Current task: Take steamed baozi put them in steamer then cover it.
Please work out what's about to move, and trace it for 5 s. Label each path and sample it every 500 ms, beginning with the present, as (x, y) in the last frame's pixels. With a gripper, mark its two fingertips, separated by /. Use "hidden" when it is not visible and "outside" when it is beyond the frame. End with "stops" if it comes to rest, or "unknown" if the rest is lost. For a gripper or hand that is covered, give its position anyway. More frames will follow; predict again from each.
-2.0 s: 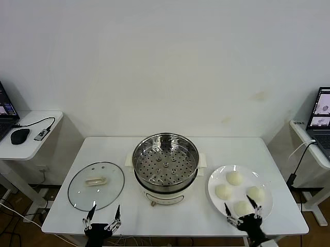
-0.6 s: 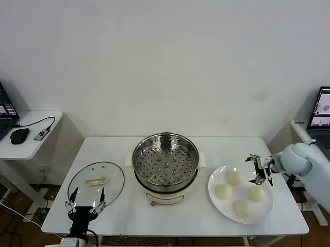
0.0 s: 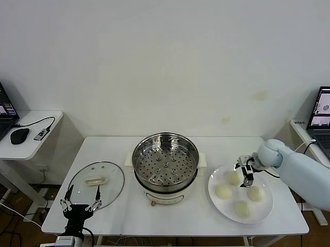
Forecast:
white baozi: (235, 178) (235, 178) (235, 167) (235, 157) (217, 150) (185, 145) (165, 145) (163, 150) stops
robot's left gripper: (74, 185)/(99, 185) (73, 185)/(99, 185) (72, 184)/(98, 185) (78, 188)/(103, 188) (83, 190)/(107, 190) (81, 187)/(105, 187) (81, 186)/(105, 185) (80, 185)/(104, 184) (77, 181)/(101, 181) stops
robot's right gripper: (235, 169)/(239, 187) (234, 170)/(237, 185) (235, 170)/(238, 182) (236, 150)/(238, 162) (202, 127)/(207, 139) (167, 135)/(176, 145) (159, 144)/(171, 150) (157, 146)/(173, 152) (170, 130)/(185, 143) (219, 145)/(227, 165) (232, 172)/(238, 192)

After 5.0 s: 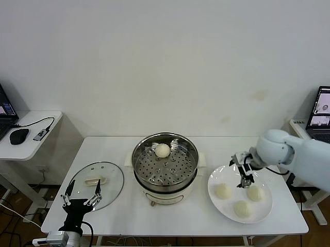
white baozi: (223, 191) (223, 191) (223, 191) (223, 187) (224, 169) (200, 150) (166, 151) (151, 158) (147, 162) stops
robot's right gripper: (232, 172)/(238, 192) (228, 181)/(233, 200) (223, 182)/(228, 199) (224, 182)/(227, 194) (228, 159)/(230, 172) (193, 138)/(194, 152) (161, 148)/(161, 162) (150, 154)/(150, 170) (171, 143)/(174, 162) (222, 160)/(229, 180) (241, 187)/(249, 208)

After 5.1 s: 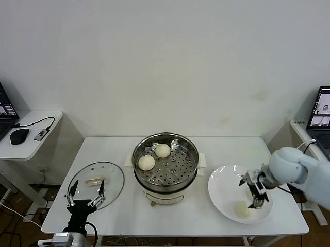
white baozi: (243, 208) (243, 208) (243, 208) (242, 201) (238, 165) (194, 140) (183, 154) (171, 168) (164, 177) stops
robot's left gripper: (78, 180)/(103, 180) (78, 181)/(103, 180) (78, 180)/(102, 180) (78, 179)/(103, 179) (79, 177)/(104, 177) (77, 176)/(102, 176) (75, 175)/(100, 174) (74, 176)/(100, 174) (76, 176)/(101, 175) (76, 175)/(101, 174) (80, 175)/(104, 175)
robot's right gripper: (242, 190)/(250, 211) (242, 197)/(250, 218) (243, 201)/(248, 217) (243, 191)/(247, 205) (233, 150)/(235, 164) (186, 136)/(191, 150) (157, 158)/(168, 169) (156, 172)/(169, 178) (157, 169)/(176, 176) (176, 143)/(190, 158) (223, 149)/(229, 168)

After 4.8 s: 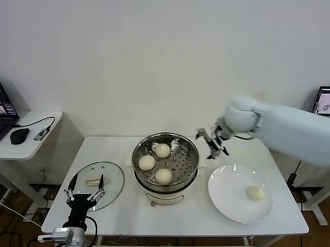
white baozi: (256, 193) (256, 193) (256, 193) (256, 193) (256, 193) (251, 187) (224, 166) (197, 146) (181, 150) (175, 158) (177, 160)
robot's right gripper: (206, 142)/(214, 161) (241, 163)/(246, 183) (256, 178)/(261, 197) (260, 185)/(265, 203) (259, 188)/(262, 202) (259, 182)/(262, 193) (239, 150)/(240, 161) (199, 136)/(200, 148) (179, 146)/(180, 158) (180, 153)/(181, 165) (183, 148)/(184, 166)

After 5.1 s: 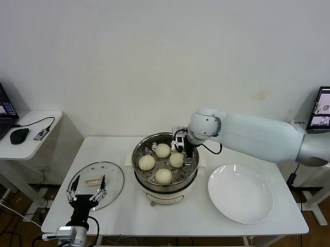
robot's left gripper: (80, 175)/(104, 175) (78, 177)/(102, 177) (79, 180)/(104, 180) (74, 182)/(97, 189) (77, 182)/(89, 195) (84, 176)/(89, 189) (88, 167)/(92, 180) (88, 162)/(92, 175) (88, 162)/(91, 173) (89, 161)/(93, 172) (91, 166)/(92, 169)
robot's right gripper: (183, 147)/(184, 166) (177, 137)/(173, 156) (187, 129)/(174, 146) (232, 141)/(212, 150) (284, 163)/(259, 163) (306, 175)/(279, 172) (314, 180)/(286, 176) (315, 182)/(286, 178) (310, 182)/(282, 179) (308, 183)/(281, 180) (305, 184)/(278, 181)

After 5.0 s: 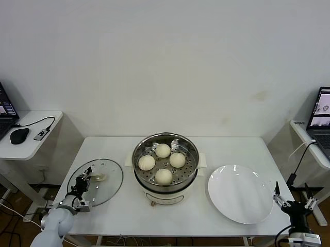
glass lid with cream handle: (95, 183) (94, 184) (83, 178) (87, 172) (112, 163) (136, 155) (157, 155) (164, 158) stops
robot's left gripper: (91, 166)/(92, 169) (90, 168)/(91, 169) (82, 161)/(83, 162) (67, 148)/(68, 150) (91, 134)/(92, 135) (131, 131)/(132, 133) (153, 132)/(154, 134) (162, 136)/(162, 137) (165, 138)/(165, 140) (166, 139)/(166, 141) (164, 137)/(166, 148)
robot's right gripper: (305, 184)/(278, 181) (303, 184)/(276, 181) (299, 181)/(272, 179) (293, 181)/(266, 180) (286, 182)/(260, 181) (280, 183)/(254, 183) (278, 184)/(253, 185) (277, 185)/(252, 185) (276, 185)/(251, 186) stops

